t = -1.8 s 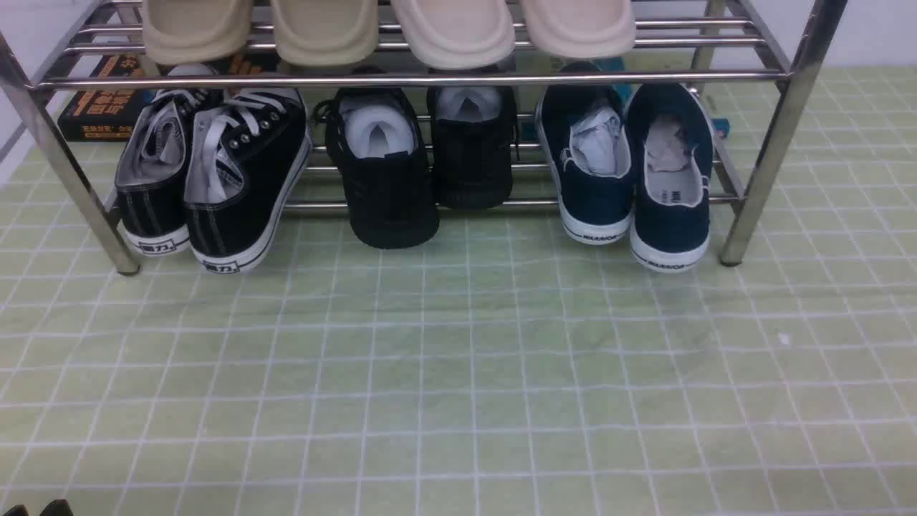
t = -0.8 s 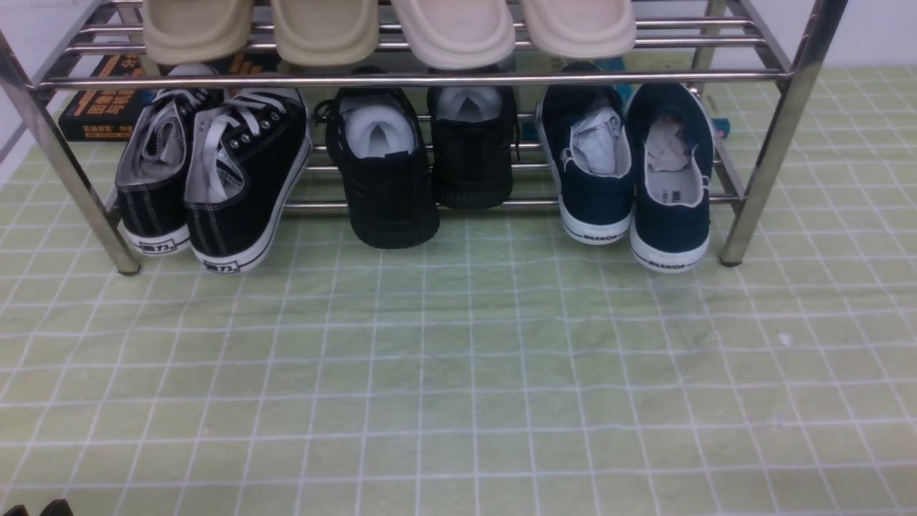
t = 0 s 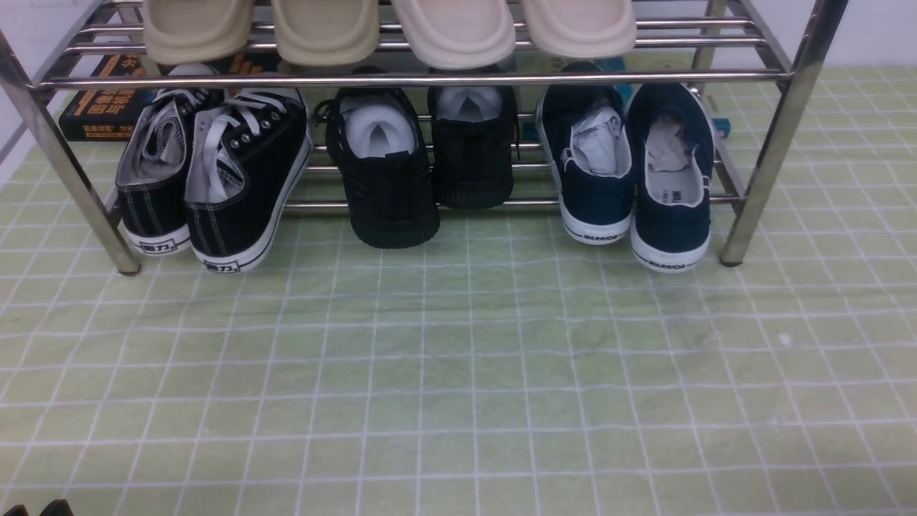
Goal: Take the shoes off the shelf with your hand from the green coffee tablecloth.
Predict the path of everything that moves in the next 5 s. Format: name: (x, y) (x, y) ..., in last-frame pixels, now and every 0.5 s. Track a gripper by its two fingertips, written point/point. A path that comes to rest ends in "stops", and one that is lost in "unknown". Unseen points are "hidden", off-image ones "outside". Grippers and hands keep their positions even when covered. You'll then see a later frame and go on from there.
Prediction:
navy slip-on shoe: (589, 158) (589, 158) (589, 158) (589, 158) (589, 158) (589, 158) (585, 160) (595, 171) (628, 245) (648, 396) (586, 373)
robot's right gripper: outside outside (770, 430)/(771, 430) (634, 284)/(639, 283) (564, 171)/(601, 160) (539, 182)/(575, 167) (559, 176)/(565, 173) (567, 164)/(574, 161) (615, 215)/(623, 211) (634, 445)/(642, 439) (555, 393)/(562, 389)

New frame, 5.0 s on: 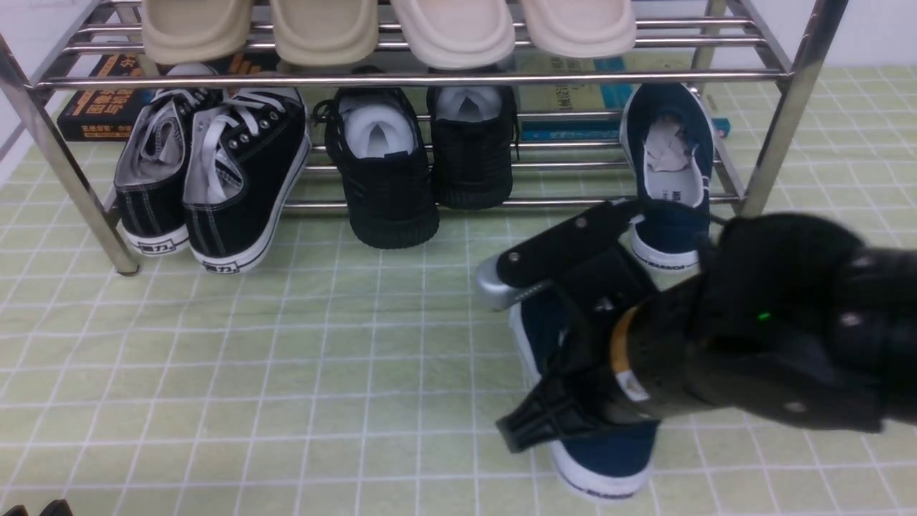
navy slip-on shoe: (586, 373) (565, 379) (559, 386) stops
navy slip-on shoe: (669, 175) (669, 175) (669, 175) (669, 175) (669, 175) (669, 175) (669, 175) (681, 178) (709, 185) (774, 202) (848, 364)
robot's right gripper: (555, 393)/(562, 389) (529, 393)/(537, 390) (512, 413)/(554, 398) (710, 286)/(753, 256) (879, 396)/(879, 396) (769, 261)/(779, 260) (664, 173)/(711, 168) (630, 188)/(670, 182) (651, 202)/(654, 202) (742, 218)/(747, 217) (820, 371)/(825, 371)

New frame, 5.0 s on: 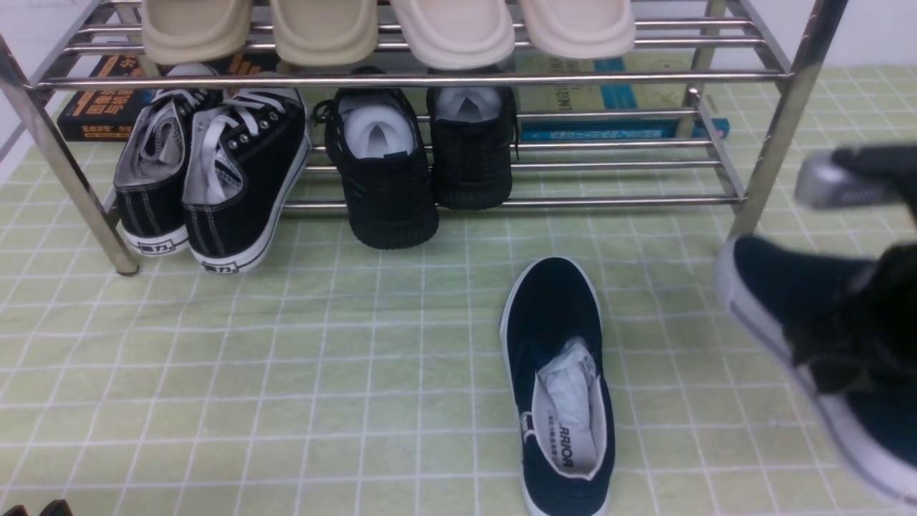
navy slip-on shoe: (848, 364) (768, 360) (717, 361) (692, 361) (652, 384) stops
robot's right gripper: (820, 371)/(825, 371) (730, 372)/(734, 372) (681, 371)/(685, 371) (654, 378)/(659, 378) (601, 419)/(654, 413) (761, 277)/(793, 260) outside outside outside outside outside

